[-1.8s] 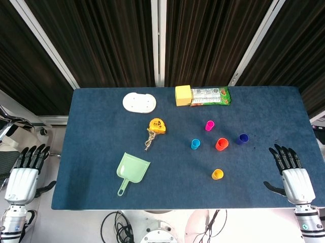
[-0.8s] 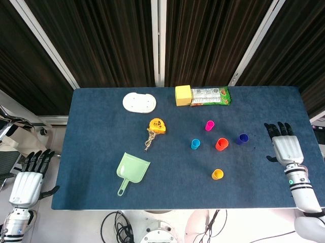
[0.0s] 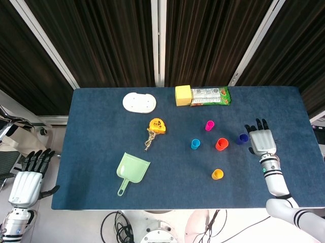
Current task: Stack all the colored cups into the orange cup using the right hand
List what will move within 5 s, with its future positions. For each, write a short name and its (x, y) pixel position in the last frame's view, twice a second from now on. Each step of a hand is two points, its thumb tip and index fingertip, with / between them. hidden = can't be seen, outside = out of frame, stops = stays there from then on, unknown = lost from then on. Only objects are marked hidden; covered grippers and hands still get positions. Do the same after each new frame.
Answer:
dark blue cup: (242, 139) (242, 139) (242, 138) (237, 135) (227, 139) (225, 142) (222, 144) stops
right robot hand: (249, 148)/(245, 125) (243, 146)/(240, 129) (241, 143)/(239, 131) (238, 140)/(236, 129) (228, 144)/(226, 132) (226, 146)/(223, 133) (226, 148)/(219, 129) (225, 161)/(216, 141) (227, 179)/(216, 160) (222, 181)/(211, 164) (219, 180)/(211, 168)

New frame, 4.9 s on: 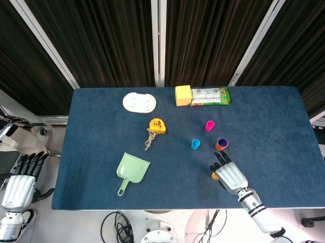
yellow cup: (217, 175) (217, 174) (221, 156) (226, 143) (226, 141) (223, 142) stops
right robot hand: (219, 181)/(211, 169) (219, 179)/(212, 168) (223, 160)/(218, 149) (227, 148)/(224, 136) (227, 146)/(224, 135) (223, 147)/(219, 135) (216, 149)/(210, 133) (202, 151)/(194, 136) (198, 150)/(191, 136) (197, 149)/(191, 137) (201, 145)/(197, 135)

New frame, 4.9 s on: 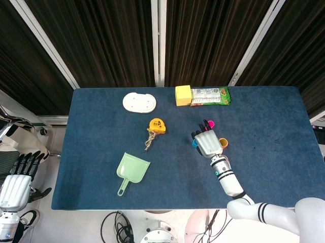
light blue cup: (197, 143) (215, 135) (223, 139) (223, 141) (222, 143) (222, 143) hidden hidden hidden hidden (222, 143)
right robot hand: (197, 147)/(192, 136) (216, 139)/(213, 129) (224, 143)/(220, 133) (224, 145)/(220, 135) (225, 148)/(217, 125) (218, 135)/(212, 112) (209, 131)/(204, 114) (209, 131)/(206, 117) (209, 130)/(206, 119) (209, 129)/(206, 118) (215, 131)/(213, 120)

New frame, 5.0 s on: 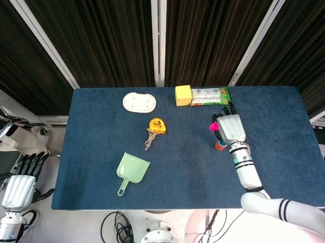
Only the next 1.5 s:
pink cup: (214, 127) (230, 139) (223, 140) (222, 142)
right robot hand: (215, 131)/(213, 120) (230, 143)/(227, 132) (225, 144)/(221, 133) (227, 147)/(219, 124)

